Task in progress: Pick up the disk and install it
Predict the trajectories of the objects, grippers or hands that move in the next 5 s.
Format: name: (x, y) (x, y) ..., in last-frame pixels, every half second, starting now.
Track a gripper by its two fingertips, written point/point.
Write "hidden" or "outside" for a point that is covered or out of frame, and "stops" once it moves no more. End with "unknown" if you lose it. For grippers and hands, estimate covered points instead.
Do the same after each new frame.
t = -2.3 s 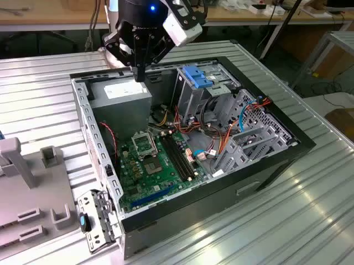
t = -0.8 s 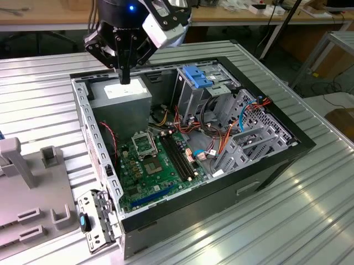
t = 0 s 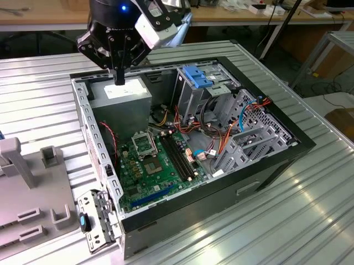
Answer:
gripper: (120, 83)/(120, 83) (117, 84)/(116, 84) (114, 84)/(113, 84) (108, 85)/(108, 85) (103, 86)/(102, 86) (98, 87)/(98, 87) (93, 88)/(93, 88) (89, 88)/(89, 88) (84, 89)/(83, 89) (79, 90)/(79, 90) (75, 91)/(75, 91)

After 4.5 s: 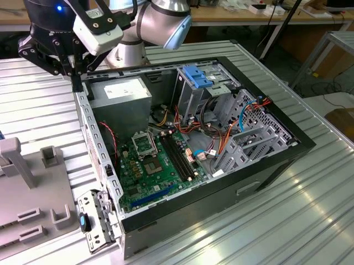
gripper: (79, 90)/(79, 90) (75, 91)/(75, 91) (69, 92)/(69, 92) (65, 92)/(65, 92) (62, 93)/(61, 93) (56, 94)/(56, 94) (50, 95)/(50, 95) (44, 96)/(44, 96) (39, 97)/(38, 97) (33, 98)/(33, 98) (28, 99)/(28, 99)

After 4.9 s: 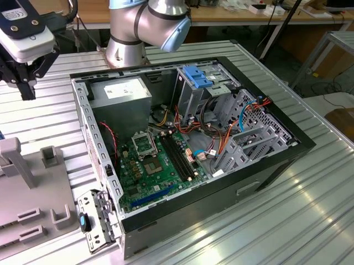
gripper: (30, 98)/(29, 98) (25, 99)/(24, 99) (20, 100)/(19, 100) (14, 101)/(13, 101) (2, 103)/(1, 103) outside outside outside outside stops

